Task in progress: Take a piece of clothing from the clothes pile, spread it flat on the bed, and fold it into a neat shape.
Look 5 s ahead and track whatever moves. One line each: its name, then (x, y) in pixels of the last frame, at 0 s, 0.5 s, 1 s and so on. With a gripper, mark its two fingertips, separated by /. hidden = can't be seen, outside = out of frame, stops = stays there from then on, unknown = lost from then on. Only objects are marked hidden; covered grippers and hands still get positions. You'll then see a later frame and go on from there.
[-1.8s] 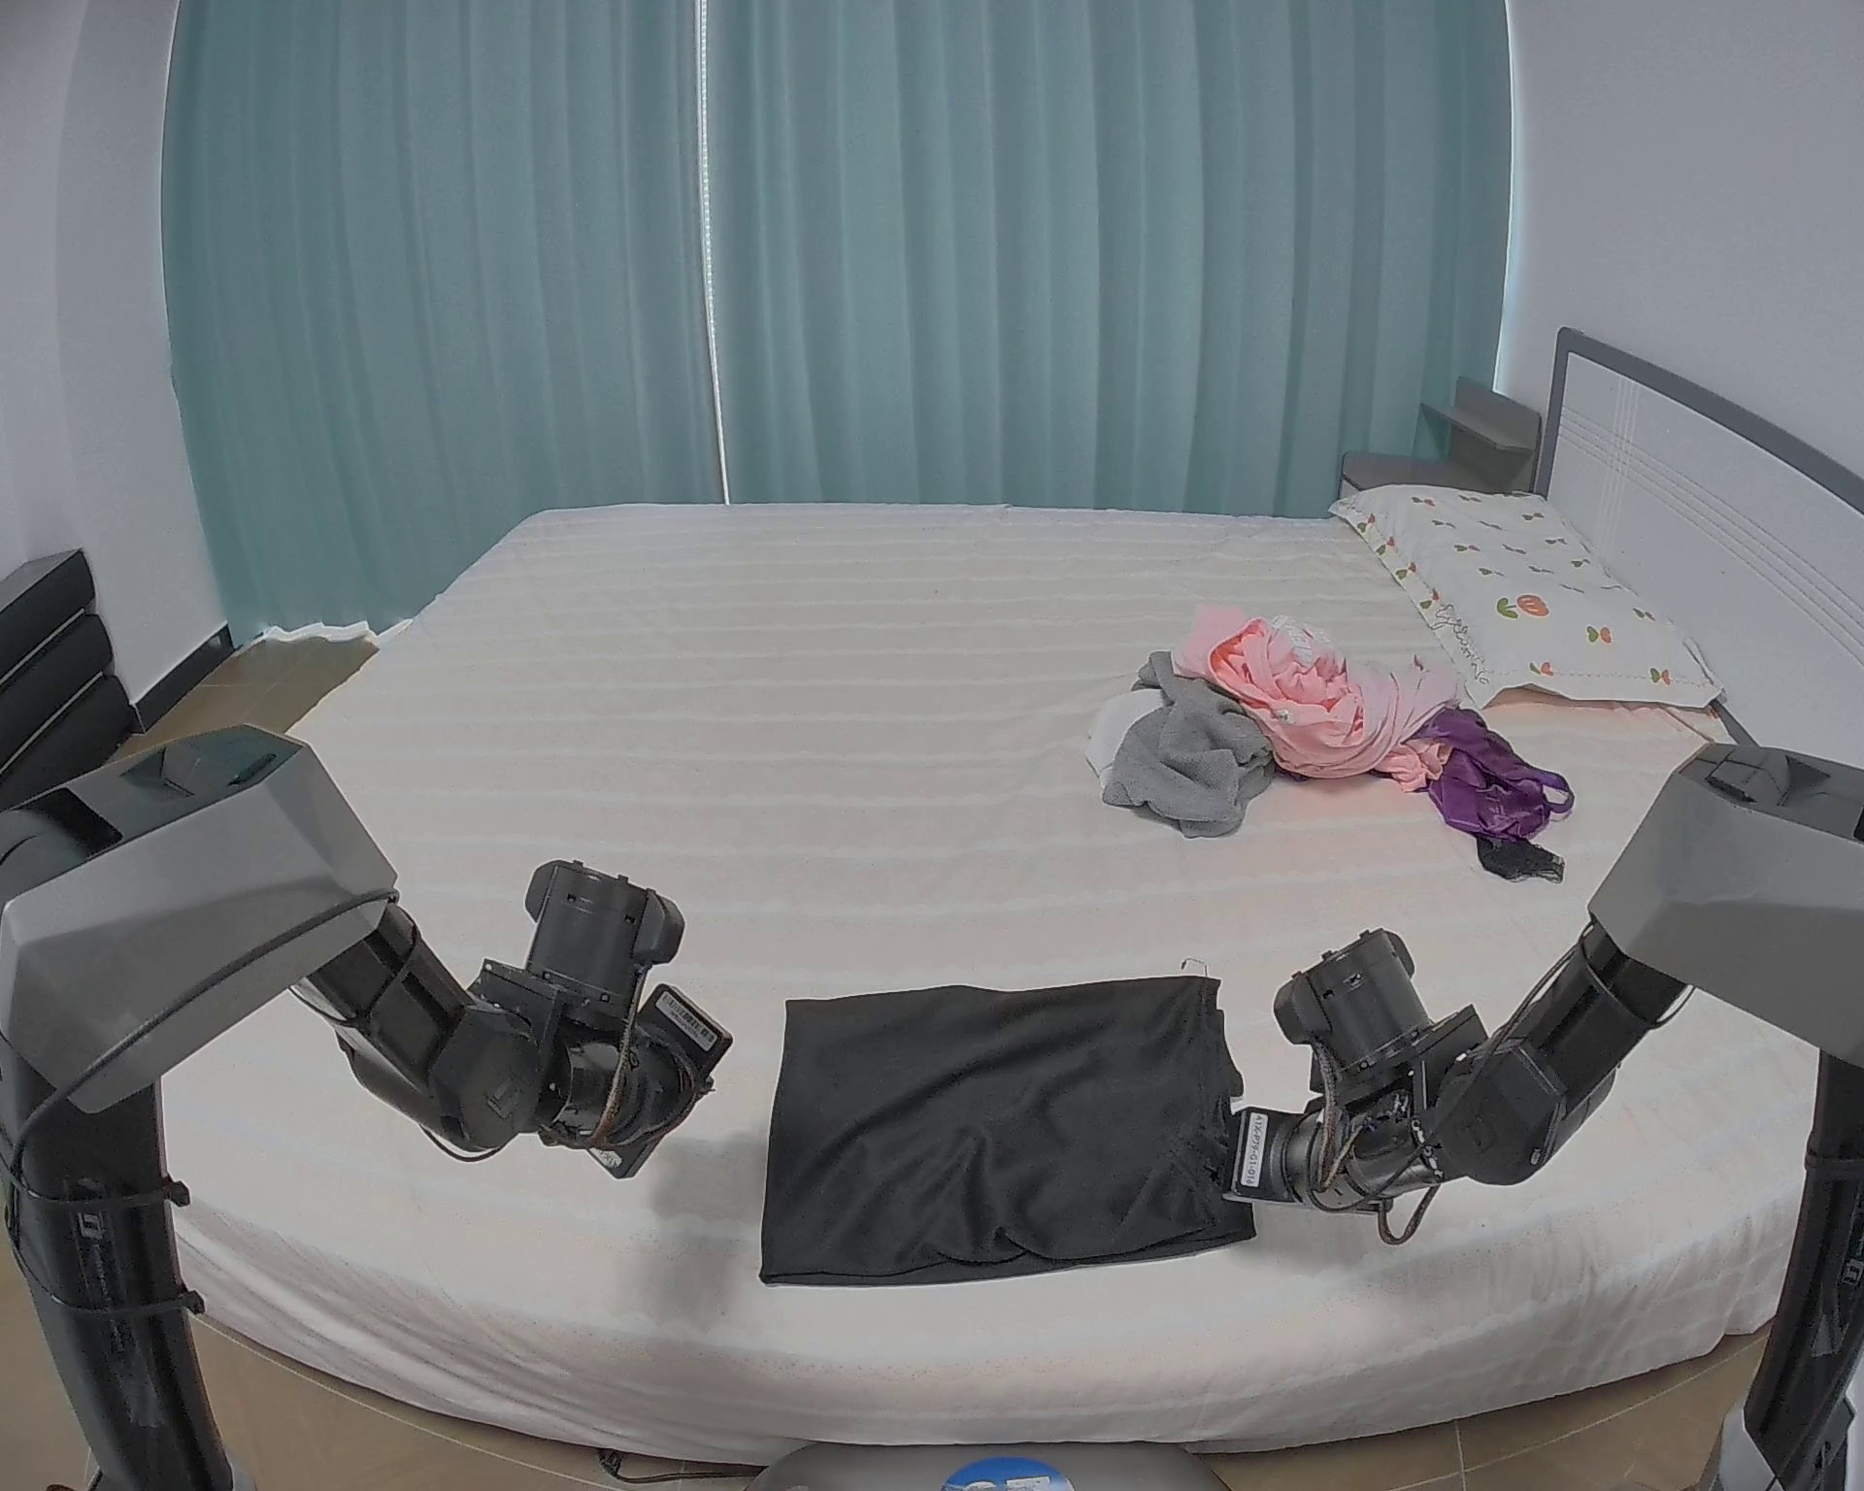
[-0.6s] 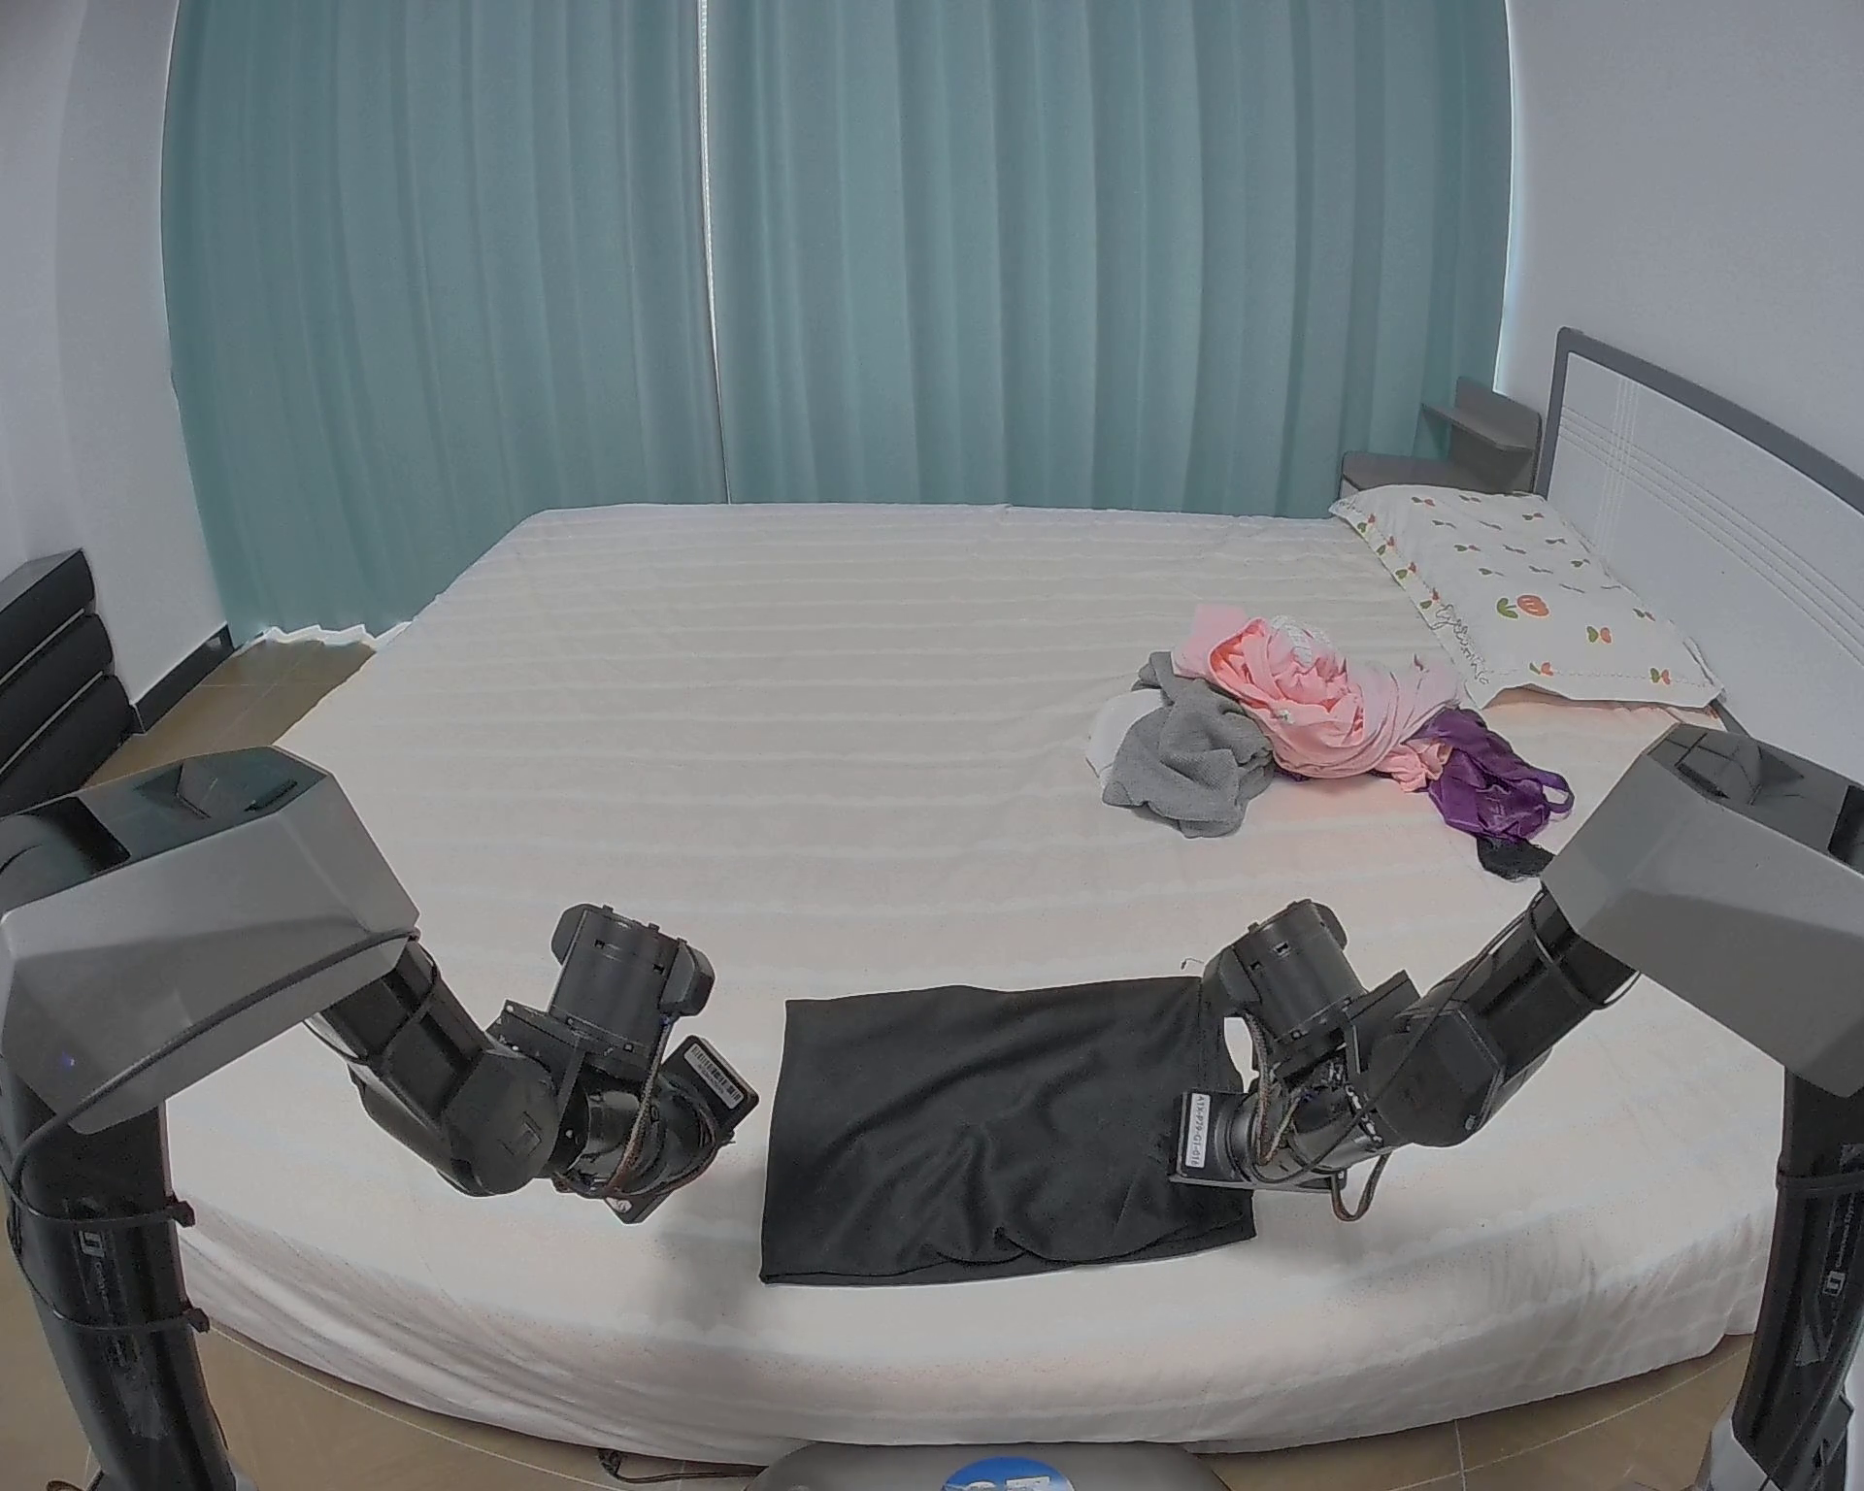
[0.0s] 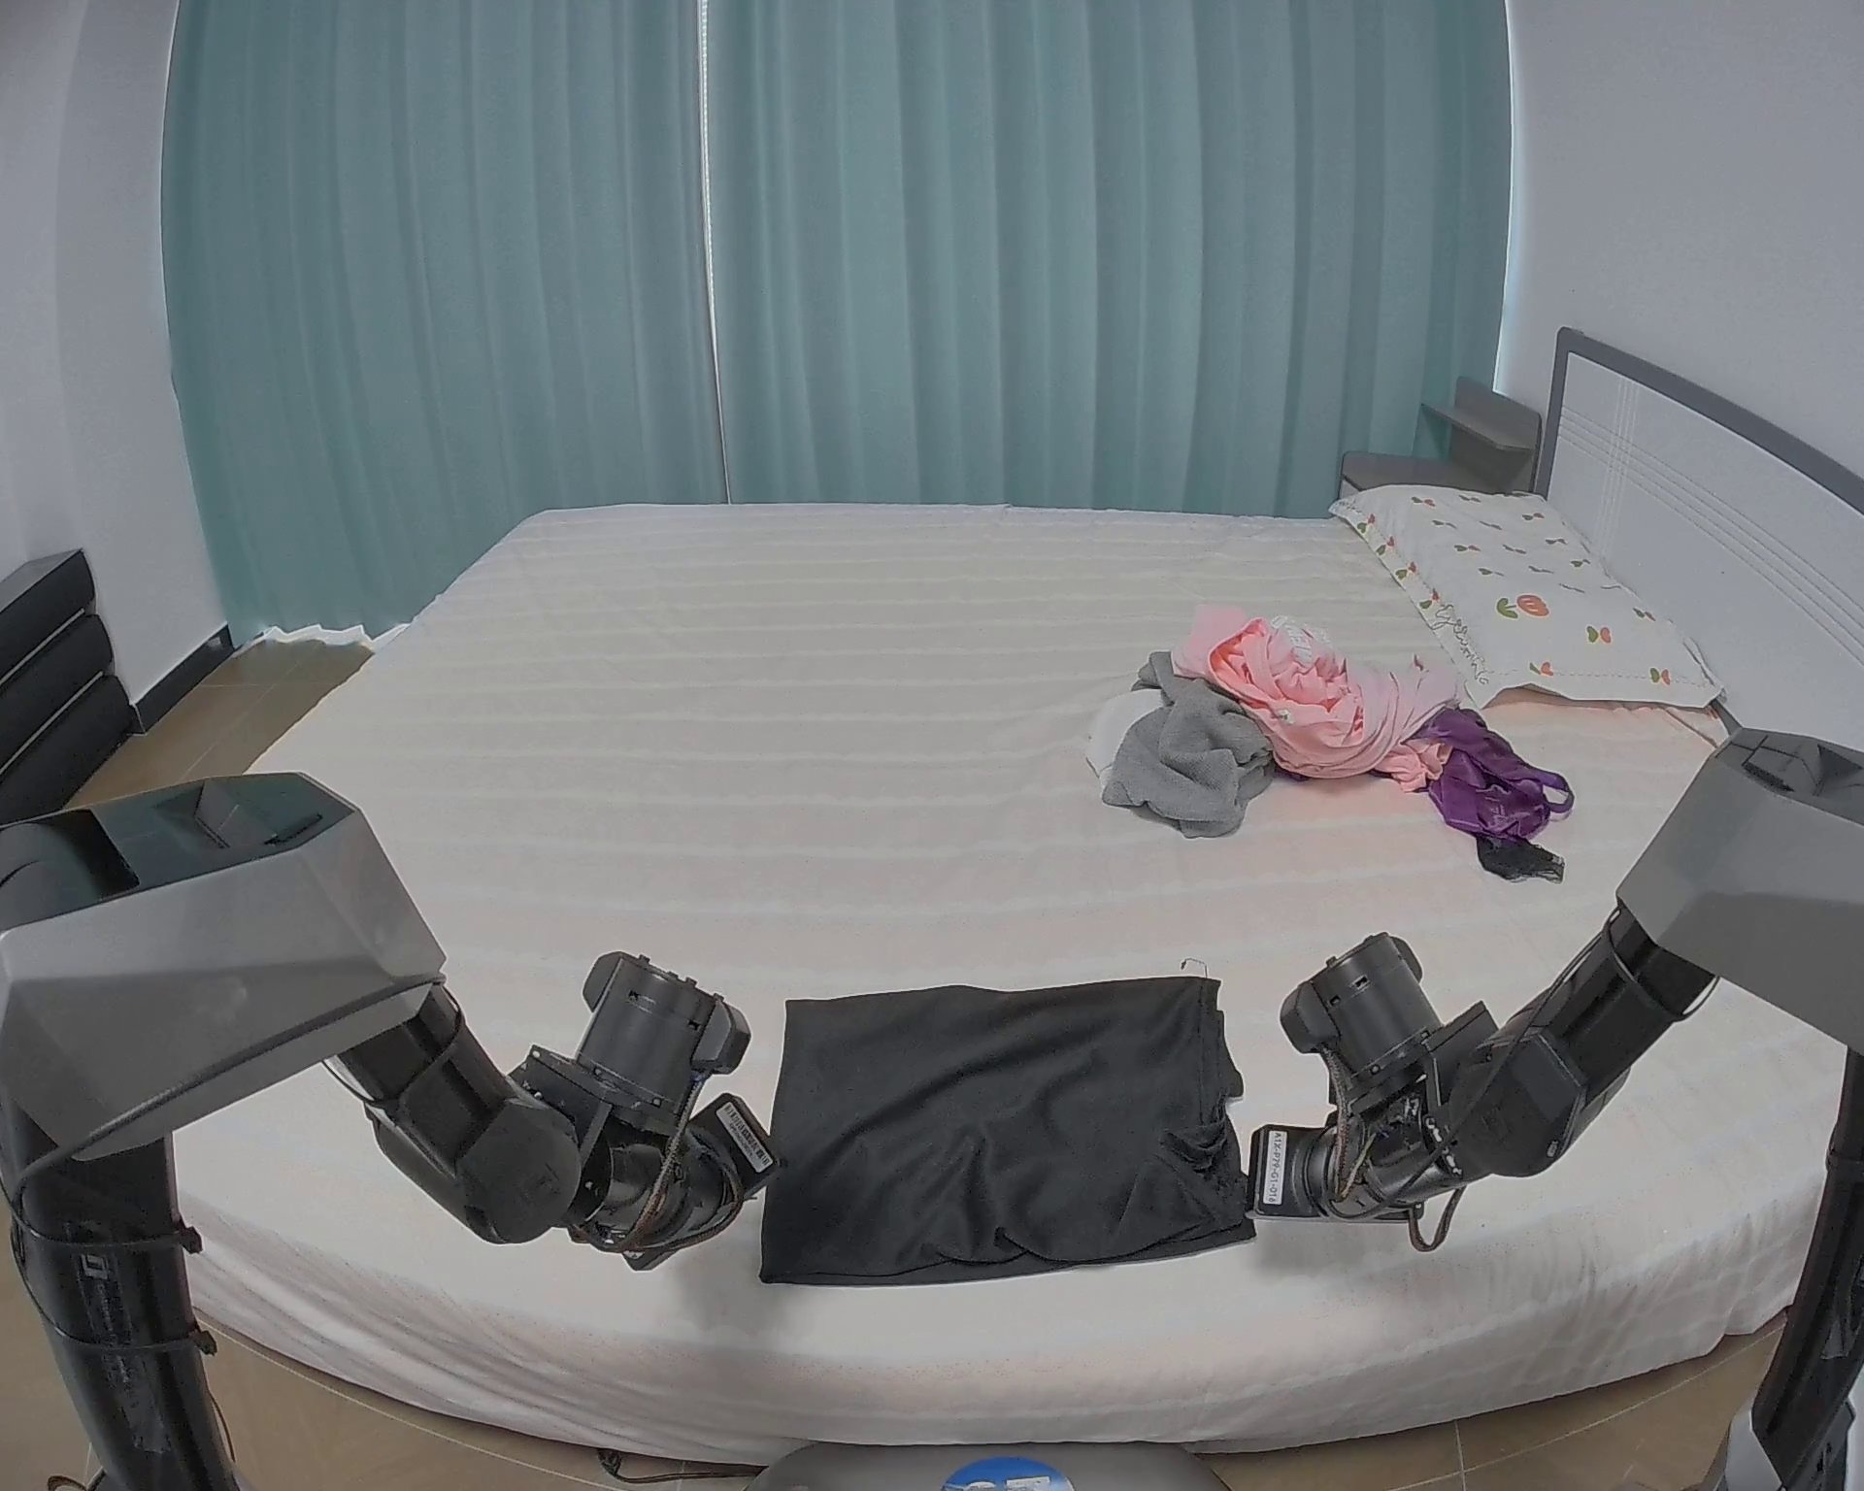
robot's left gripper: (743, 1188)/(750, 1184) (746, 1189)/(752, 1184) (741, 1184)/(747, 1179) (743, 1185)/(749, 1180) (747, 1186)/(753, 1181) (747, 1189)/(754, 1185) (765, 1202)/(772, 1197) (712, 1260)/(835, 1200) (734, 1269)/(862, 1224) (779, 1249)/(787, 1246) (773, 1252)/(781, 1249)
robot's right gripper: (1275, 1198)/(1282, 1199) (1139, 1115)/(1267, 1137) (1122, 1166)/(1259, 1168) (1202, 1207)/(1338, 1204) (1219, 1171)/(1345, 1194) (1153, 1141)/(1264, 1181) (1231, 1194)/(1239, 1196) (1187, 1186)/(1287, 1219) (1181, 1184)/(1293, 1222) (1186, 1174)/(1295, 1213) (1248, 1212)/(1255, 1215)

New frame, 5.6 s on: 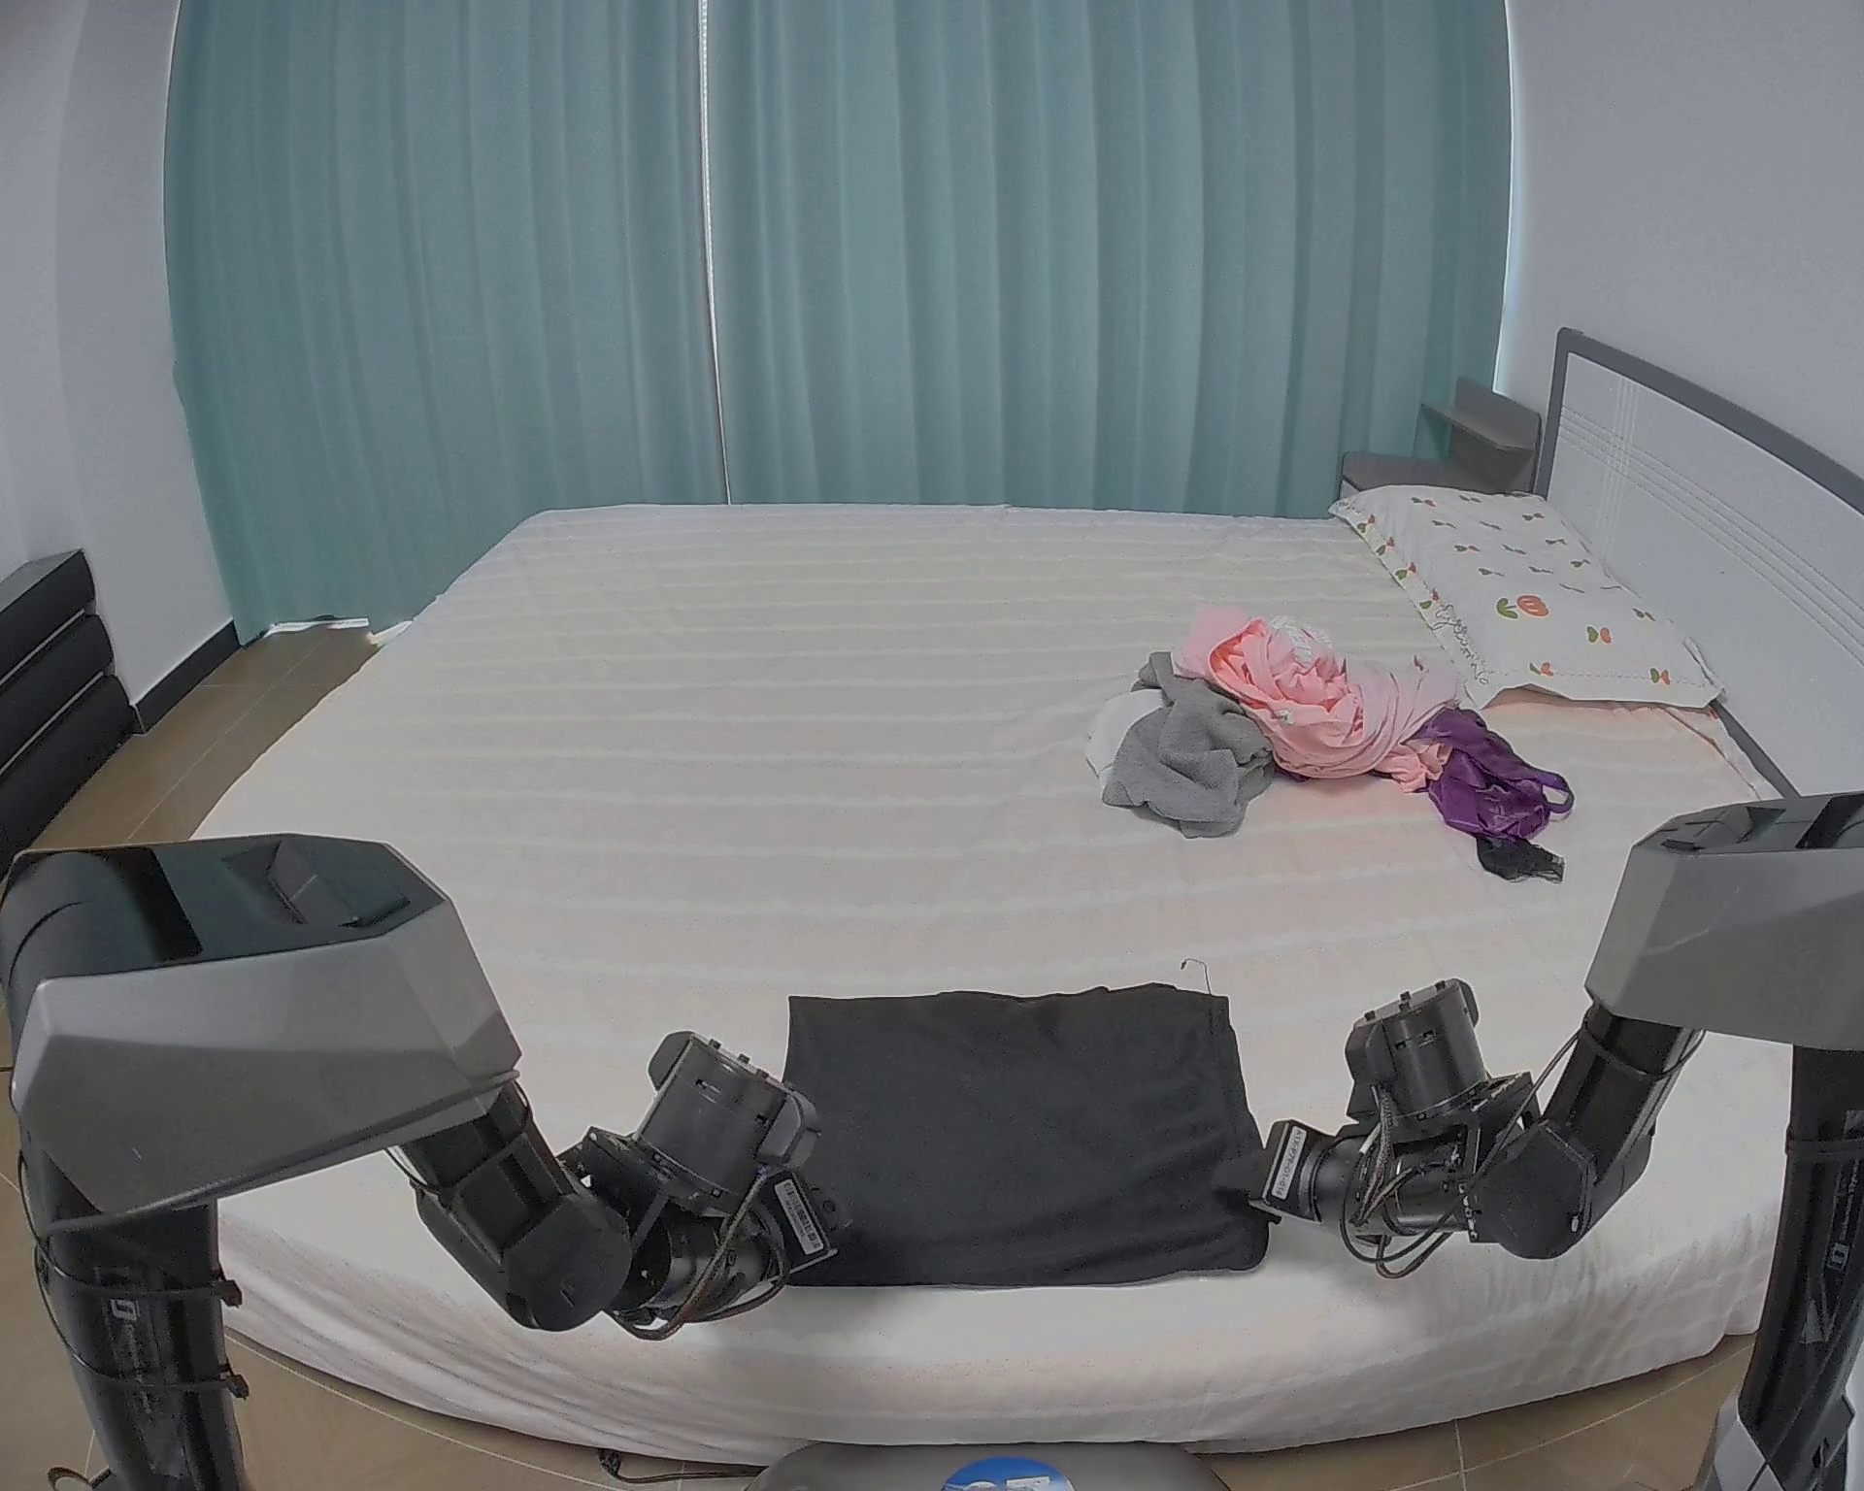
robot's left gripper: (725, 1262)/(837, 1213) (721, 1093)/(833, 1011) (748, 1022)/(847, 947) (772, 1022)/(826, 983) (785, 1000)/(790, 995) (777, 1003)/(783, 998) (774, 1002)/(780, 997) (767, 1010)/(783, 998) (718, 1042)/(811, 960) (731, 1117)/(848, 1066) (750, 1132)/(870, 1092)
robot's right gripper: (1226, 1177)/(1280, 1198) (1190, 1018)/(1285, 1079) (1163, 986)/(1250, 1054) (1160, 981)/(1245, 1050) (1147, 947)/(1231, 1016) (1193, 974)/(1197, 978) (1204, 969)/(1209, 973) (1196, 964)/(1235, 996) (1195, 921)/(1271, 1002) (1227, 964)/(1295, 1051) (1222, 988)/(1290, 1074)

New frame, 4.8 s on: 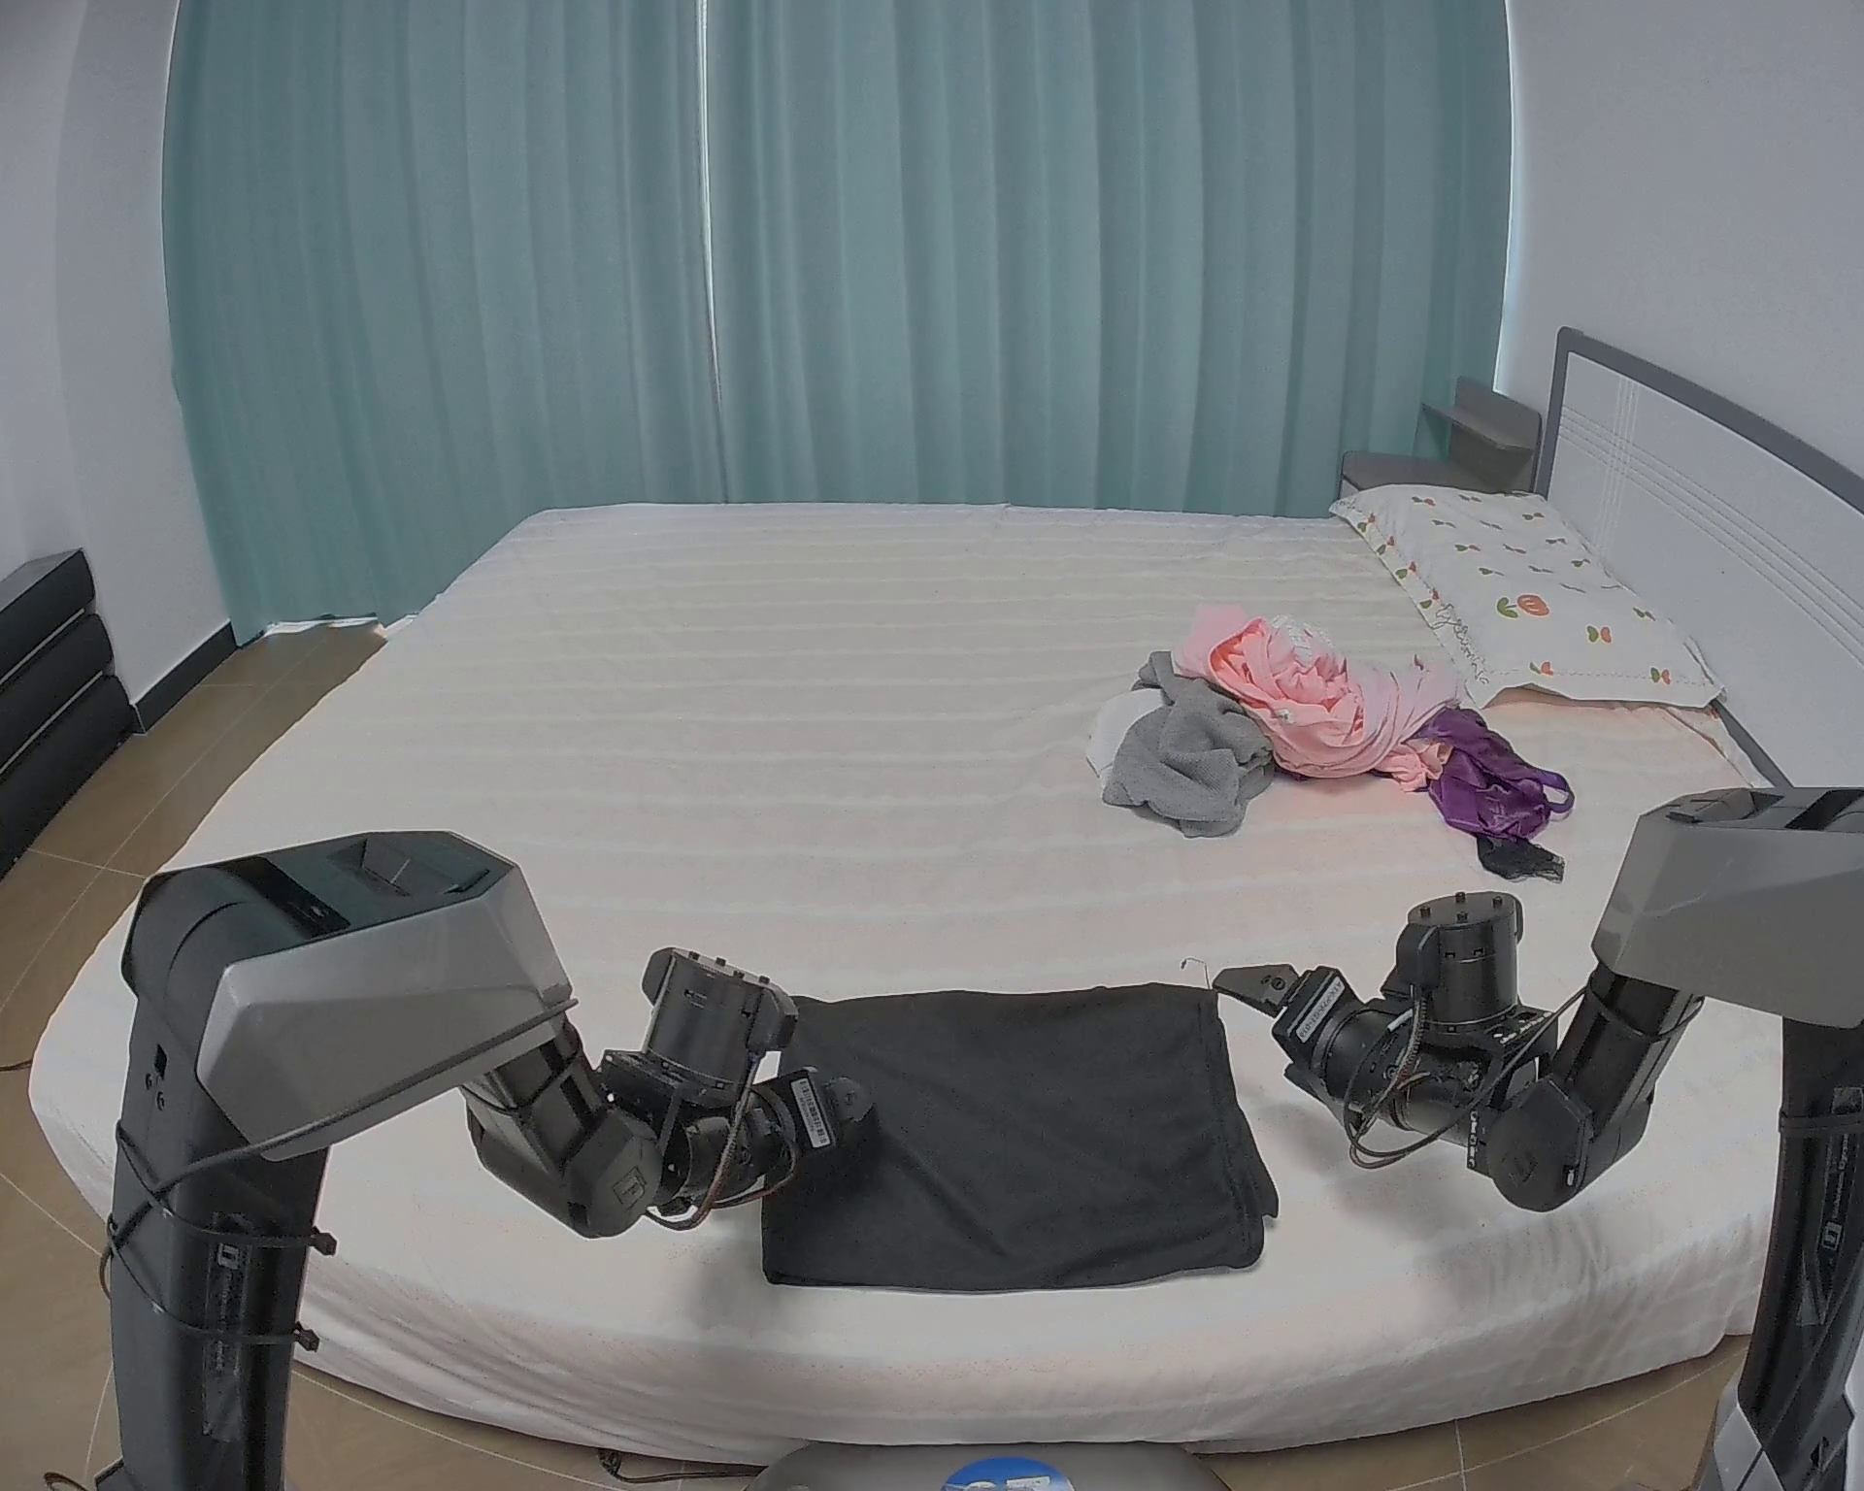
black folded garment: (1011, 1139) (1011, 1139) (1011, 1139) (1008, 1139) (1019, 1142) (984, 1147) (973, 1147) stops
robot's left gripper: (738, 1134)/(859, 1095) (802, 1117)/(821, 1110) (801, 1125)/(809, 1122) (798, 1128)/(806, 1125) (776, 1121)/(784, 1118) (741, 1106)/(748, 1103) (726, 1096)/(733, 1093) (715, 1111)/(723, 1107) (682, 1143)/(796, 1086) (676, 1064)/(788, 989) (586, 845)/(699, 742)
robot's right gripper: (1224, 983)/(1292, 1069) (1221, 990)/(1290, 1076) (1225, 993)/(1292, 1081) (1227, 996)/(1293, 1084) (1227, 997)/(1293, 1085) (1227, 997)/(1294, 1085) (1229, 997)/(1296, 1085) (1230, 997)/(1297, 1085) (1229, 997)/(1295, 1085) (1251, 970)/(1318, 1061) (1363, 881)/(1445, 958)

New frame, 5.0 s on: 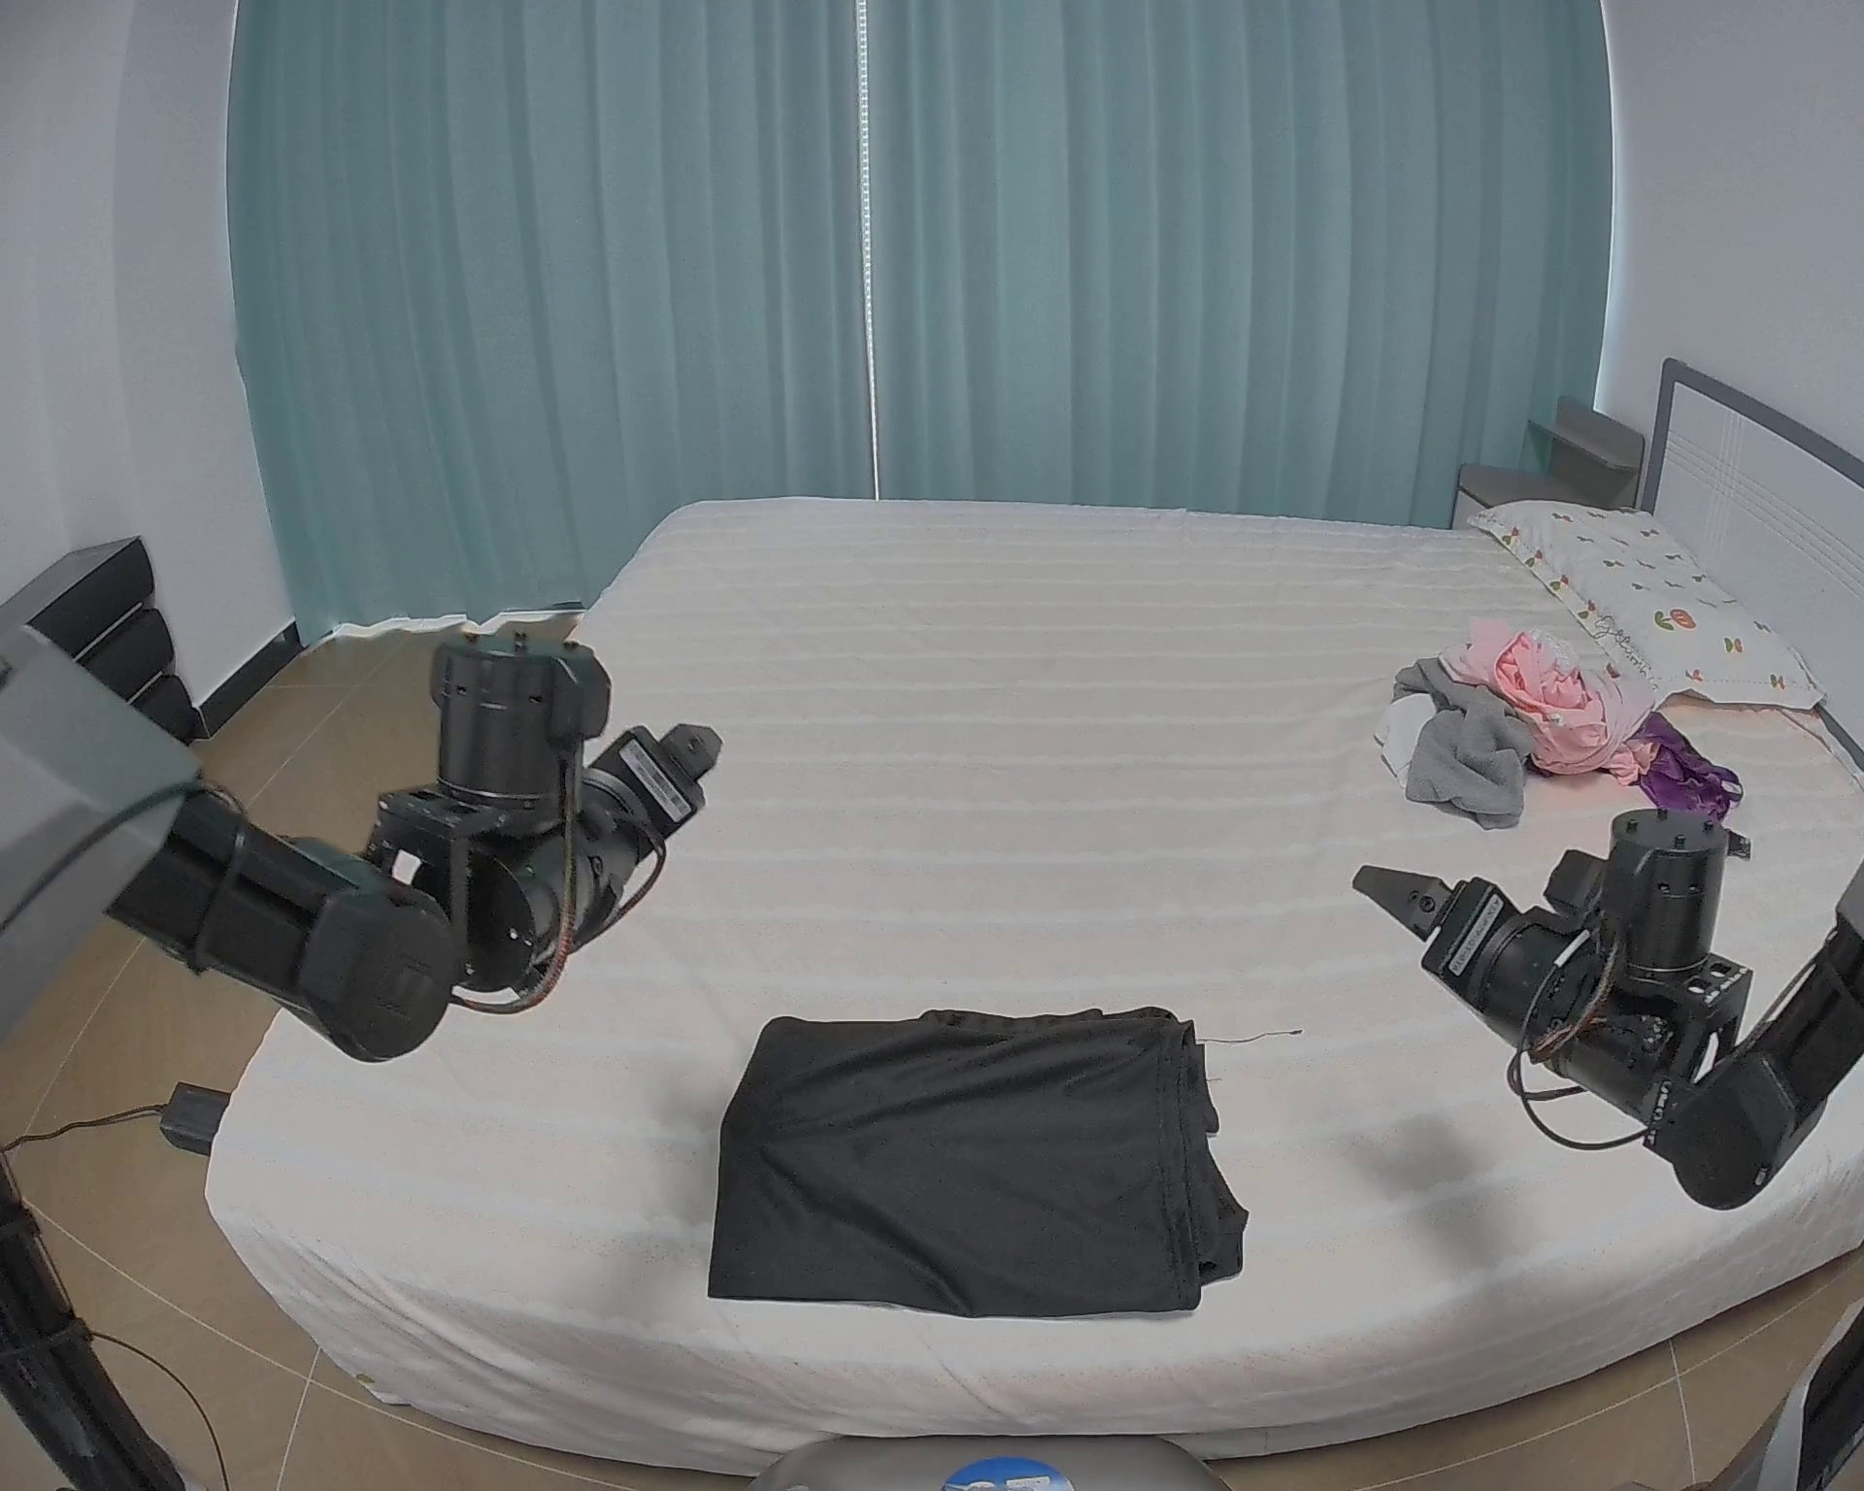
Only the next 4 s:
robot's left gripper: (586, 845)/(699, 742) (374, 696)/(497, 578) (97, 696)/(217, 580) outside outside outside outside/(65, 1191) (55, 1217)/(183, 1281) (69, 1232)/(191, 1287)
robot's right gripper: (1363, 881)/(1445, 958) (1511, 760)/(1595, 832) (1754, 812)/(1813, 844) (1857, 1128)/outside outside outside (1780, 1222)/outside (1746, 1258)/(1846, 1196) (1751, 1252)/(1850, 1189)

